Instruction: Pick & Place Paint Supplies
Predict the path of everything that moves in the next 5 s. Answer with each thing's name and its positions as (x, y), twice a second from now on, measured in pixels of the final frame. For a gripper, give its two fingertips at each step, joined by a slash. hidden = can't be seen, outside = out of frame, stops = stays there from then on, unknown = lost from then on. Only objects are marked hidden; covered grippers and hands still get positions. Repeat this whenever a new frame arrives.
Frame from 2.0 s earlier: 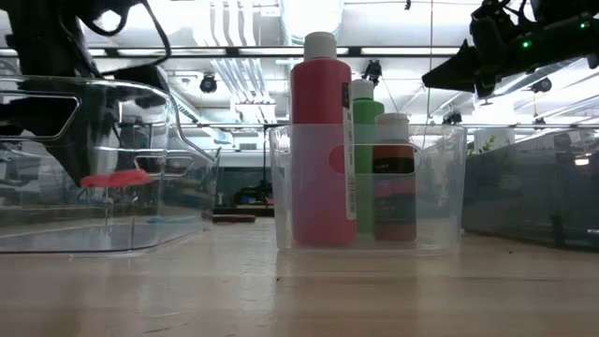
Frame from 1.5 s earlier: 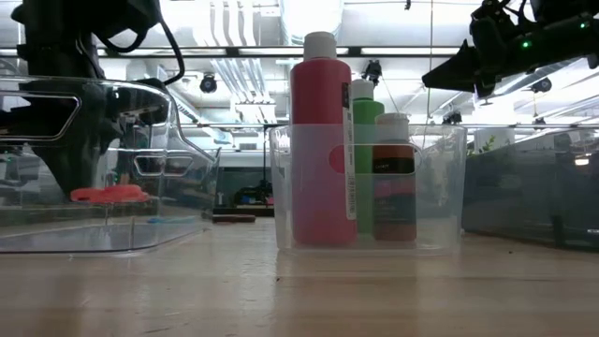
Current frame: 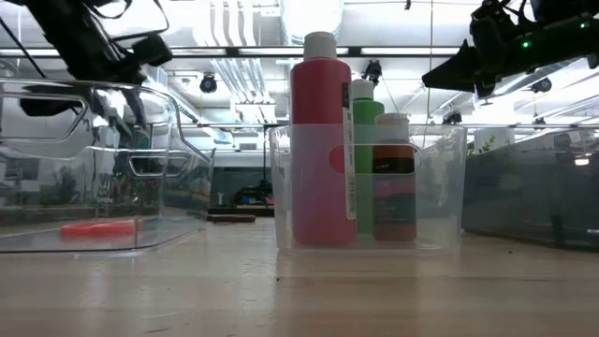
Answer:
blue handled scissors: (172, 220) (172, 220) (172, 220) (172, 220) (172, 220) (172, 220) (172, 220) (172, 220) (173, 212) (182, 177) (190, 133)
robot's left gripper: (135, 124)/(150, 116) (149, 146)/(163, 141) (146, 187)/(161, 185) (154, 206)/(169, 204) (153, 212)/(169, 211) (146, 213)/(161, 212) (136, 212)/(152, 212) (143, 212)/(145, 212) (154, 205)/(154, 205) (167, 174)/(167, 173) (189, 121)/(190, 121)

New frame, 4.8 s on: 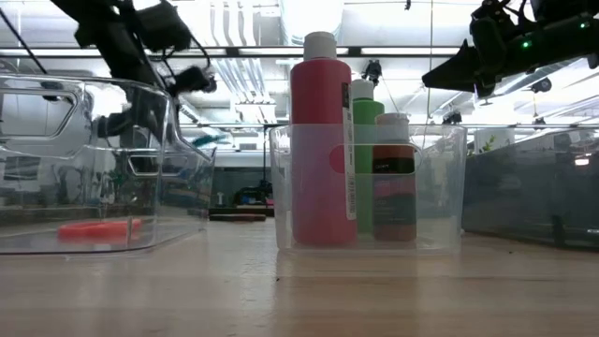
orange-red handled scissors: (106, 228) (106, 228) (106, 228) (91, 227) (98, 225) stops
blue handled scissors: (193, 143) (186, 117) (180, 90) (101, 210) (78, 234) stops
robot's left gripper: (181, 142)/(181, 141) (186, 107)/(186, 106) (145, 75)/(145, 75) (86, 97)/(86, 97) (93, 102)/(107, 96) (176, 82)/(188, 73) (238, 126)/(248, 120) (256, 168)/(268, 165) (245, 196)/(257, 195) (242, 210)/(254, 209) (244, 211)/(251, 211)

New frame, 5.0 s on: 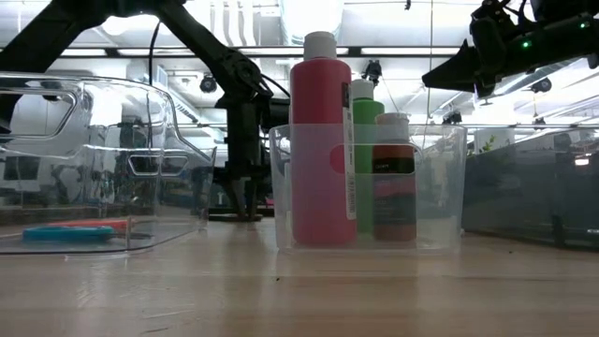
black and red handled scissors: (235, 217) (235, 217) (240, 198) (241, 130) (197, 65) (164, 83) (137, 114) (128, 167) (118, 220) stops
robot's left gripper: (244, 211)/(251, 211) (248, 211)/(250, 211) (252, 188)/(255, 188) (252, 123)/(254, 122) (213, 45)/(216, 43) (162, 25)/(164, 22) (127, 91)/(127, 89) (116, 150)/(115, 149) (119, 157)/(117, 149) (125, 150)/(123, 139) (204, 62)/(212, 48)

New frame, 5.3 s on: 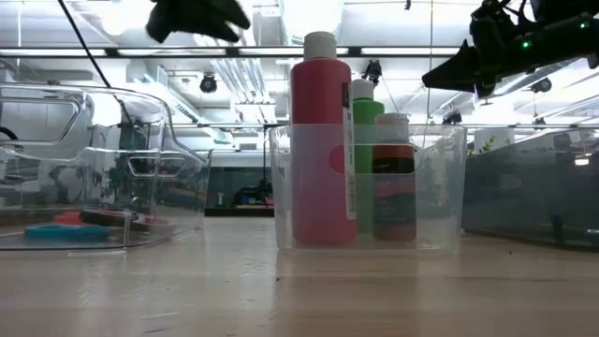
robot's left gripper: (237, 25)/(247, 12) (255, 5)/(256, 4) outside outside (153, 13)/(153, 13) outside (138, 37)/(138, 37) (135, 76)/(135, 76) (138, 39)/(138, 39) (139, 49)/(139, 49) (134, 34)/(134, 34)

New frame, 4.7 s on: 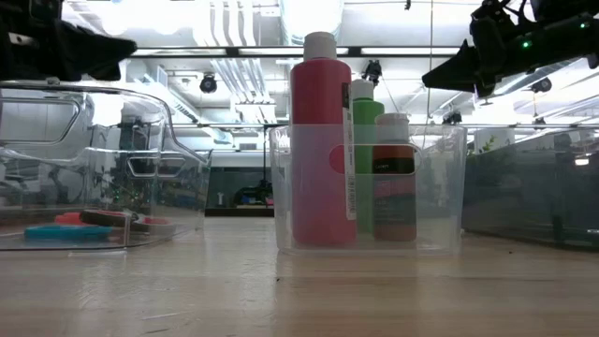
robot's left gripper: (137, 35)/(137, 35) (135, 32)/(135, 32) (141, 56)/(141, 56) stops
robot's right gripper: (422, 80)/(424, 84) (422, 80)/(424, 84) (422, 80)/(424, 84) (422, 80)/(424, 84) (422, 80)/(424, 84) (427, 62)/(424, 69) (443, 82)/(442, 88) (451, 104)/(450, 109) (454, 115)/(452, 120) stops

